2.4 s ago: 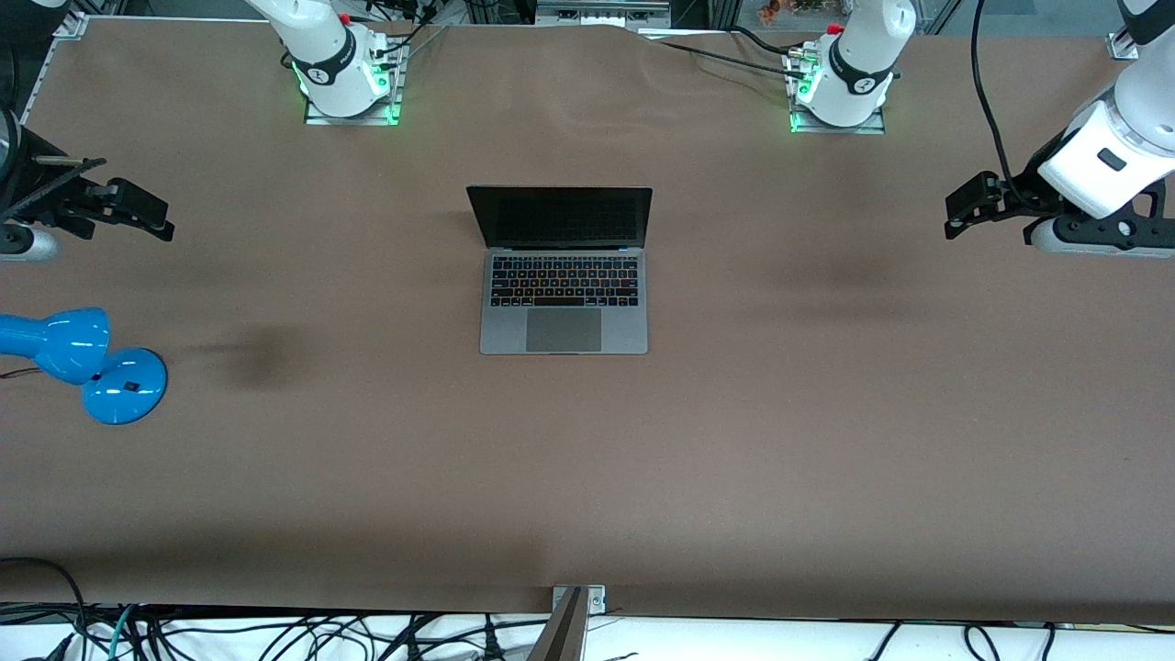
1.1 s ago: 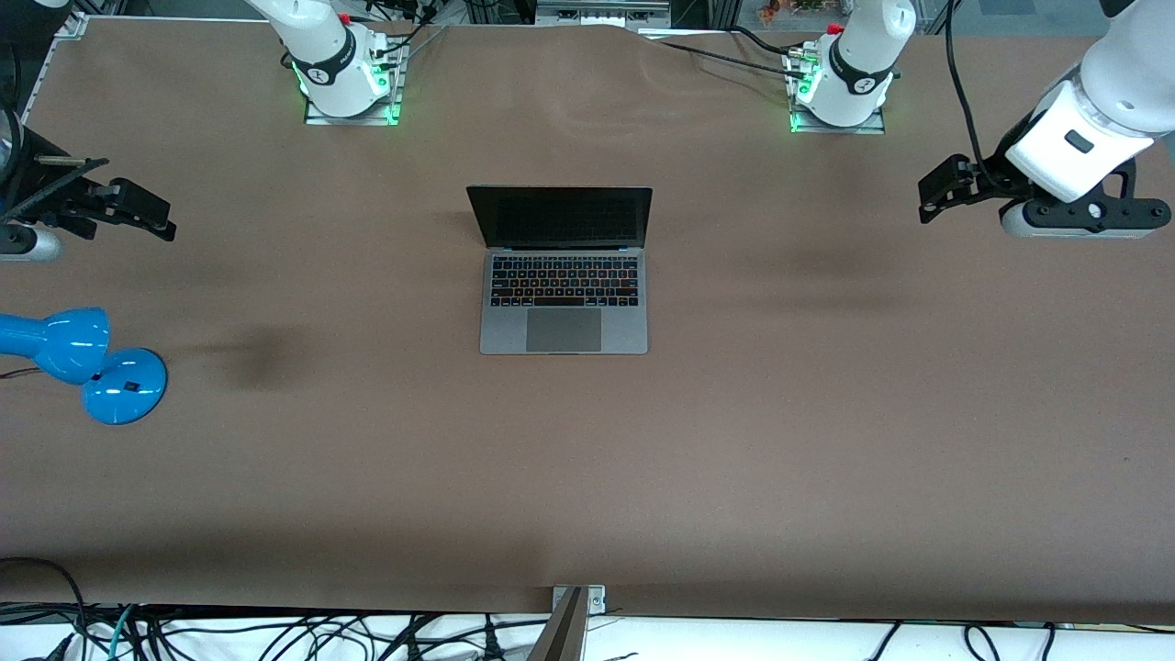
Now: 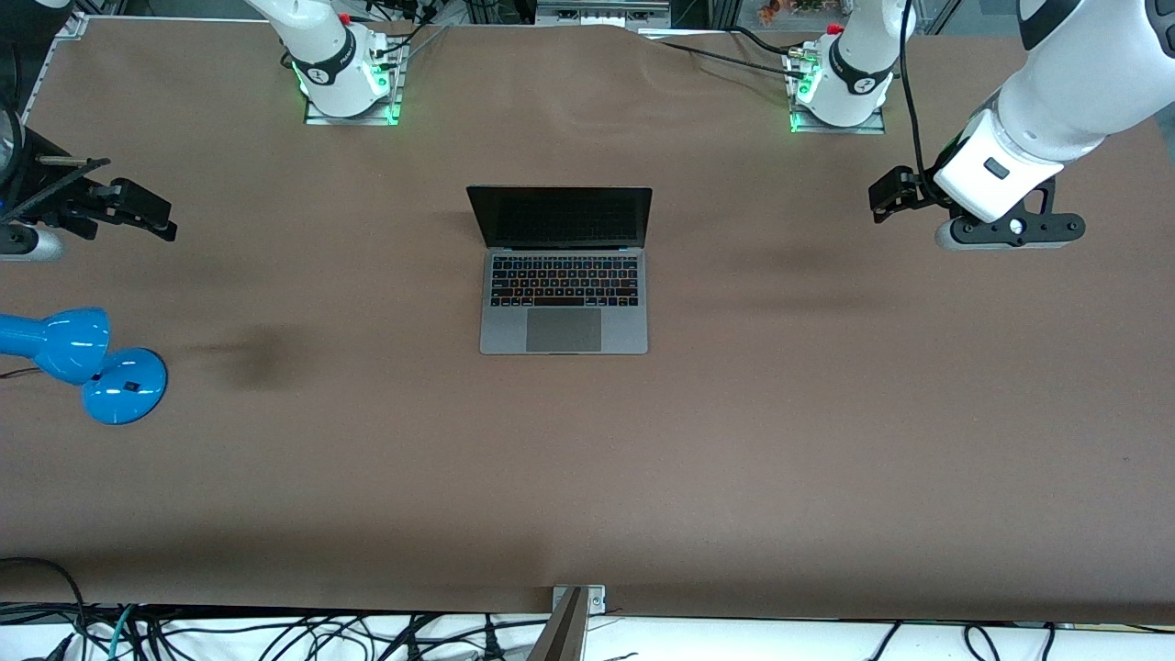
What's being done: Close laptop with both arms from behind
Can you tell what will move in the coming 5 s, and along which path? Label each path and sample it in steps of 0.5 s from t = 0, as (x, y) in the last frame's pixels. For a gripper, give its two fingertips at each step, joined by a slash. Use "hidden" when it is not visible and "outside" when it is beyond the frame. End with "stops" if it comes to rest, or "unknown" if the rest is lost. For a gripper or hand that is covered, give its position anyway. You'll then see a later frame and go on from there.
robot's left gripper: (879, 214)/(951, 211) (870, 210)/(941, 207) (822, 182)/(891, 179) (728, 133)/(795, 129) (690, 113)/(754, 110) (669, 118)/(728, 118) (657, 126)/(687, 124) (648, 147)/(648, 147) (640, 172)/(641, 172) (628, 174)/(628, 174) (628, 196)/(628, 196)
robot's right gripper: (99, 233)/(171, 235) (99, 233)/(172, 235) (101, 233)/(174, 234) (104, 231)/(176, 234) (122, 229)/(192, 230) (200, 218)/(267, 211) (286, 195)/(350, 187) (429, 161)/(465, 160) (480, 142)/(480, 142) (484, 148)/(485, 148) (492, 173)/(492, 173)

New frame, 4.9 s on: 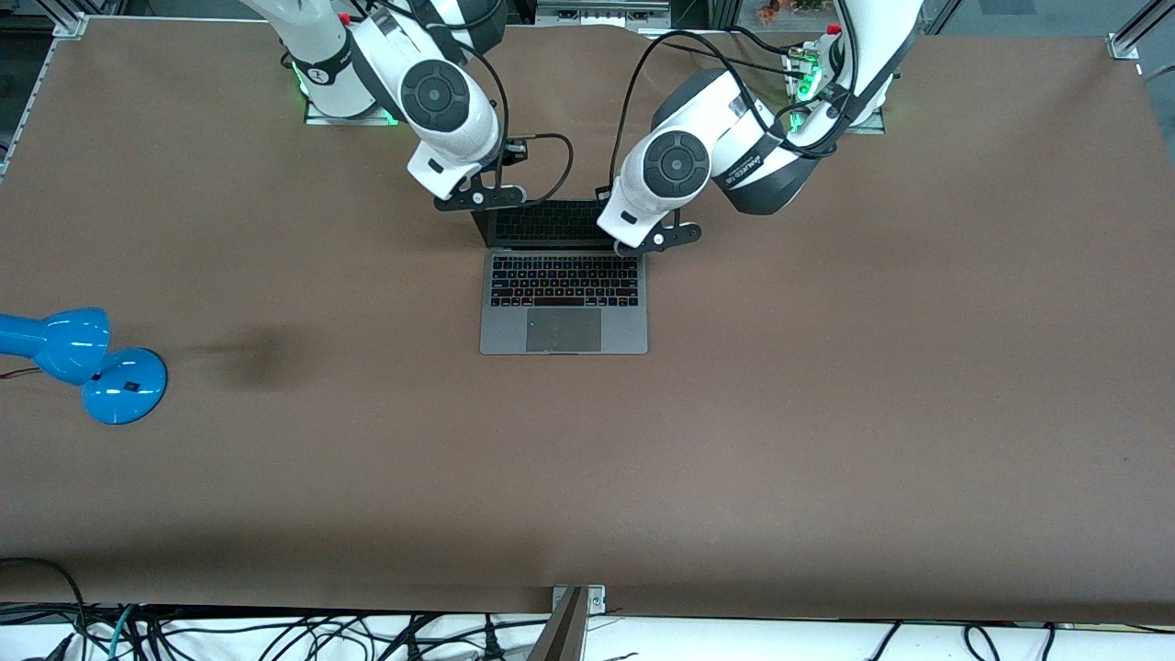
grey laptop: (562, 275) (563, 281) (563, 287) (564, 293) stops
robot's left gripper: (629, 193)/(629, 192) (628, 204)/(628, 204) (631, 210)/(631, 210) (634, 230)/(634, 230) (640, 244)/(640, 244) (644, 279)/(645, 279) (636, 307)/(637, 307) (638, 330)/(639, 329) (638, 332)/(638, 332) (636, 342)/(653, 334) (662, 348)/(711, 328)
robot's right gripper: (493, 165)/(493, 165) (494, 192)/(494, 192) (493, 216)/(493, 216) (493, 243)/(493, 243) (491, 269)/(492, 269) (490, 294)/(490, 294) (486, 314)/(486, 314) (492, 326)/(492, 326) (493, 331)/(494, 331) (484, 353)/(501, 352) (413, 347)/(467, 347)

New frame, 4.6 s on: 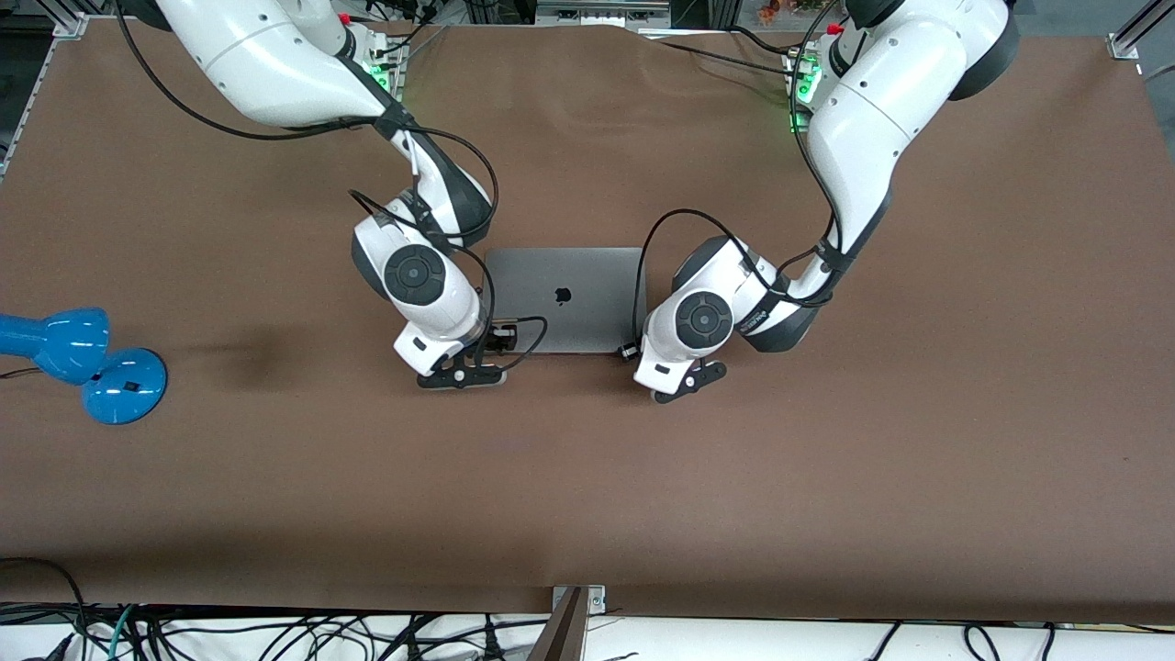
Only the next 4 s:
robot's left gripper: (637, 348)/(662, 336) (683, 341)/(735, 322) (772, 319)/(835, 303) (873, 284)/(941, 275) (953, 243)/(1023, 240) (976, 204)/(1050, 205) (948, 202)/(1022, 206) (945, 203)/(1019, 208) (976, 201)/(1057, 204)
robot's right gripper: (471, 353)/(499, 351) (398, 342)/(453, 343) (319, 325)/(377, 324) (222, 293)/(288, 292) (137, 286)/(210, 281) (98, 250)/(178, 246) (89, 204)/(165, 204) (94, 208)/(166, 210) (99, 211)/(171, 212)

